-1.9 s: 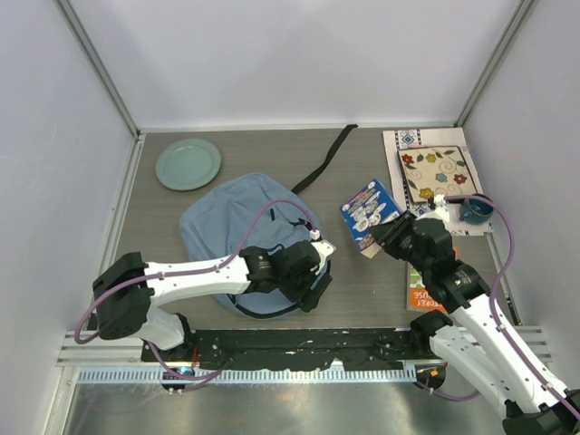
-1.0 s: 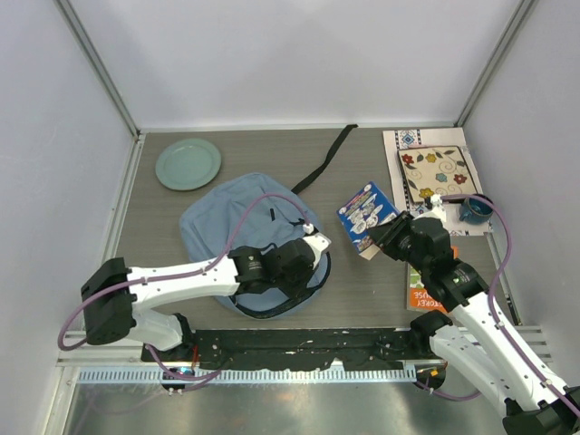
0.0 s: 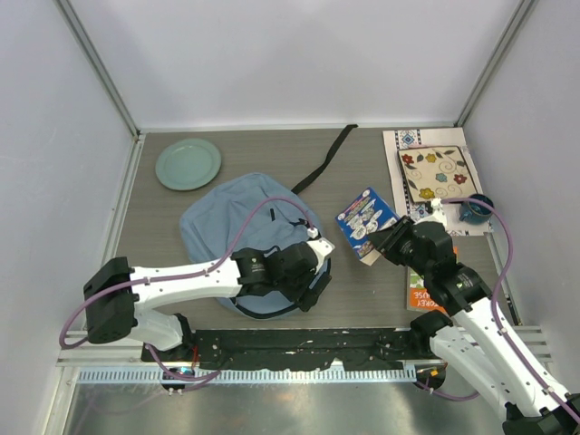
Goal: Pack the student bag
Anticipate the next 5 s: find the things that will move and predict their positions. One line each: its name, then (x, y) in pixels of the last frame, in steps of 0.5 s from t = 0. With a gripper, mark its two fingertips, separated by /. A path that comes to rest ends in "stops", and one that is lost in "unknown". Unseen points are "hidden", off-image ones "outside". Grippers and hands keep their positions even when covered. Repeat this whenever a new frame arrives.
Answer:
blue backpack: (254, 245) (254, 245) (254, 245) (254, 245) (255, 244) (257, 244) (259, 243) (264, 243) (270, 243) (274, 243) (273, 239)
blue book: (367, 226) (367, 226) (367, 226) (367, 227) (367, 228) (364, 229) (354, 236) (339, 243) hidden hidden hidden
robot's left gripper: (297, 284)/(316, 301) (300, 283)/(317, 300) (303, 285)/(314, 297) (309, 292)/(312, 297) (311, 289)/(312, 290) (318, 270)/(318, 270) (303, 246)/(304, 246) (299, 222)/(299, 222) (301, 218)/(301, 218) (309, 218)/(309, 219) (307, 215)/(307, 215)
robot's right gripper: (370, 235)/(376, 240) (369, 236)/(376, 240) (369, 236)/(376, 240) (369, 237)/(376, 241) (369, 237)/(375, 242) (368, 238)/(374, 243) (371, 241)/(378, 245) (349, 252)/(353, 256) (330, 249)/(334, 255) (299, 247)/(303, 251) (278, 228)/(280, 232)

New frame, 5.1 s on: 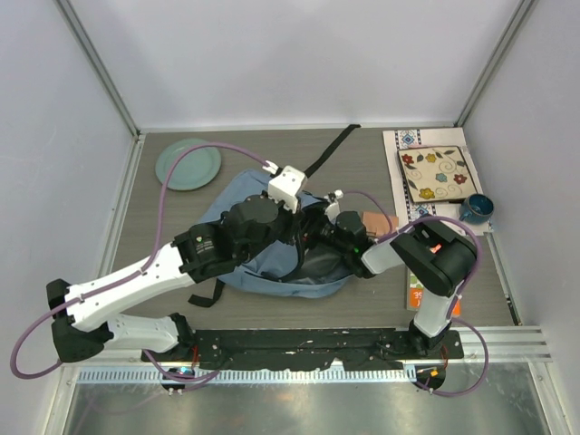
orange book: (433, 276) (433, 276) (433, 276) (433, 276) (433, 276) (429, 275) (419, 273) (413, 274) (412, 274) (412, 275) (409, 270)
robot's left gripper: (304, 213)/(305, 213) (297, 210)/(298, 210) (292, 216)/(292, 217) (323, 220)/(354, 237) (376, 234)/(405, 248) (390, 251)/(417, 262) (394, 265)/(419, 272) (393, 265)/(401, 267) (401, 263)/(412, 265) (398, 267)/(403, 268) (401, 269)/(402, 269)
robot's right gripper: (278, 226)/(280, 230) (275, 232)/(289, 242) (322, 227)/(345, 236) (420, 234)/(444, 259) (450, 250)/(470, 279) (450, 258)/(464, 287) (428, 253)/(441, 280) (423, 259)/(437, 283) (422, 259)/(436, 283) (422, 259)/(436, 283) (426, 252)/(441, 279)

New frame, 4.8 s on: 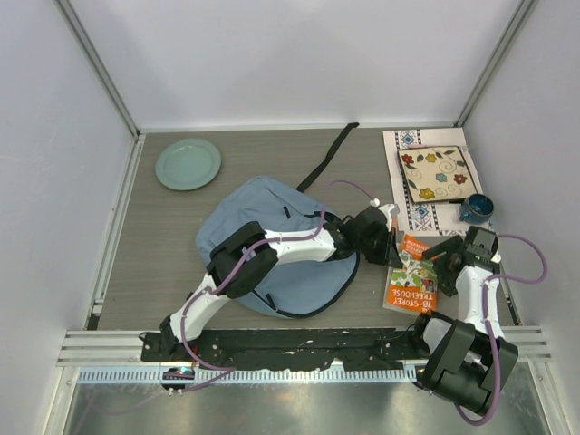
orange book: (412, 275) (403, 259) (384, 243) (359, 229) (333, 214) (337, 210) (341, 205) (351, 205) (350, 211) (349, 215) (321, 218)
robot's left gripper: (401, 267)/(402, 268) (402, 256)/(403, 256) (374, 215)/(375, 215) (333, 199)/(334, 199) (330, 204)/(331, 205) (329, 197)/(330, 197) (327, 190)/(327, 191) (338, 190)/(338, 190) (316, 194)/(339, 199) (336, 193)/(350, 199) (326, 196)/(330, 196)
robot's right gripper: (423, 259)/(438, 283) (430, 226)/(444, 253) (413, 199)/(426, 221) (387, 197)/(397, 211) (342, 218)/(352, 226) (340, 213)/(342, 216) (343, 210)/(344, 212) (344, 212)/(343, 211) (344, 218)/(343, 216) (344, 228)/(342, 225) (339, 212)/(344, 211)

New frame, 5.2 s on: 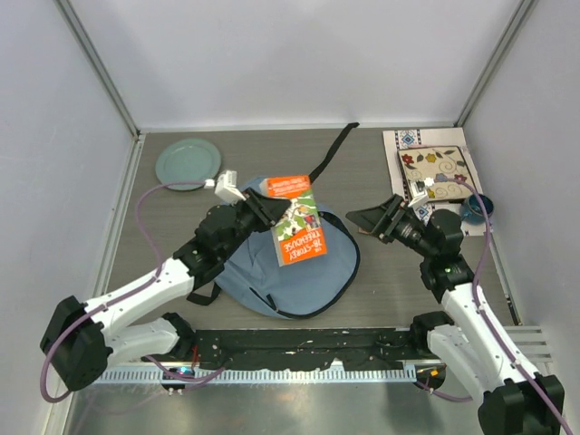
blue backpack: (277, 247) (277, 247) (277, 247) (277, 247) (277, 247) (277, 247) (277, 247) (276, 247) (275, 244) (273, 237) (272, 236)
orange book: (295, 220) (295, 202) (307, 195) (321, 194) (350, 196) (417, 204) (422, 208) (422, 209) (409, 215) (365, 231) (326, 240)
robot's left gripper: (284, 202)/(289, 200) (282, 183)/(285, 179) (291, 181)/(293, 178) (295, 182)/(296, 179) (302, 210)/(324, 204) (329, 256)/(358, 274) (332, 269)/(354, 287) (348, 281)/(349, 282) (335, 256)/(335, 257) (295, 210)/(295, 210) (299, 211)/(299, 211)
robot's right gripper: (347, 215)/(356, 220) (334, 225)/(338, 237) (325, 215)/(327, 227) (321, 208)/(321, 212) (357, 208)/(361, 211) (410, 219)/(417, 225) (415, 224)/(423, 230) (414, 224)/(422, 230) (410, 226)/(418, 232) (370, 242)/(376, 246) (334, 248)/(339, 252)

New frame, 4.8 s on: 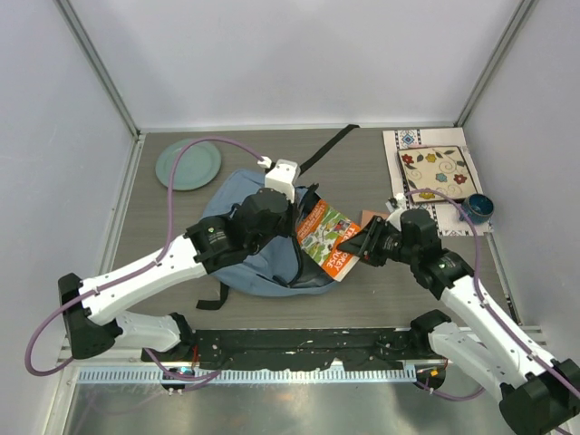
blue backpack: (271, 236) (274, 237) (278, 239) (279, 239) (279, 240) (278, 240) (278, 242) (279, 242) (280, 242) (285, 243) (300, 246)
orange book: (330, 240) (317, 240) (301, 233) hidden hidden hidden hidden hidden hidden hidden hidden
robot's left gripper: (299, 211)/(300, 211) (308, 214)/(309, 214) (316, 214)/(316, 214) (318, 213)/(318, 214) (310, 218)/(311, 218) (309, 217)/(310, 218) (304, 221)/(312, 224) (277, 236)/(303, 239) (247, 260)/(271, 253) (241, 271)/(268, 264) (234, 274)/(262, 267)
robot's right gripper: (339, 247)/(344, 250) (322, 245)/(325, 250) (305, 245)/(308, 249) (279, 238)/(283, 242) (296, 239)/(312, 245) (306, 256)/(309, 257) (304, 237)/(314, 241) (362, 236)/(383, 247) (349, 250)/(367, 258) (363, 256)/(364, 256) (380, 256)/(381, 256)

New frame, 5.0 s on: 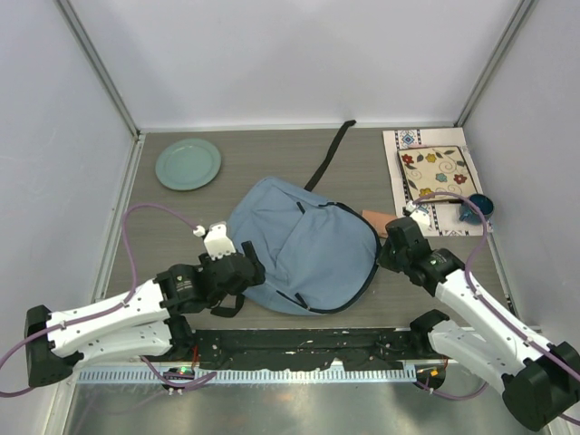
blue backpack: (301, 247) (297, 247) (292, 242) (289, 232) stops
robot's left gripper: (236, 274)/(264, 267) (258, 289)/(285, 281) (265, 274)/(265, 274) (234, 239)/(234, 239) (231, 257)/(248, 248) (247, 259)/(263, 250) (258, 270)/(276, 261) (258, 269)/(276, 259) (262, 278)/(282, 269) (265, 282)/(284, 272) (273, 279)/(276, 277)
robot's right gripper: (380, 256)/(381, 256) (373, 256)/(374, 257) (369, 255)/(370, 255) (361, 248)/(363, 248) (373, 237)/(389, 243) (350, 255)/(353, 256) (349, 239)/(352, 240) (340, 265)/(342, 266) (332, 250)/(334, 250) (327, 253)/(335, 253) (309, 278)/(318, 277)

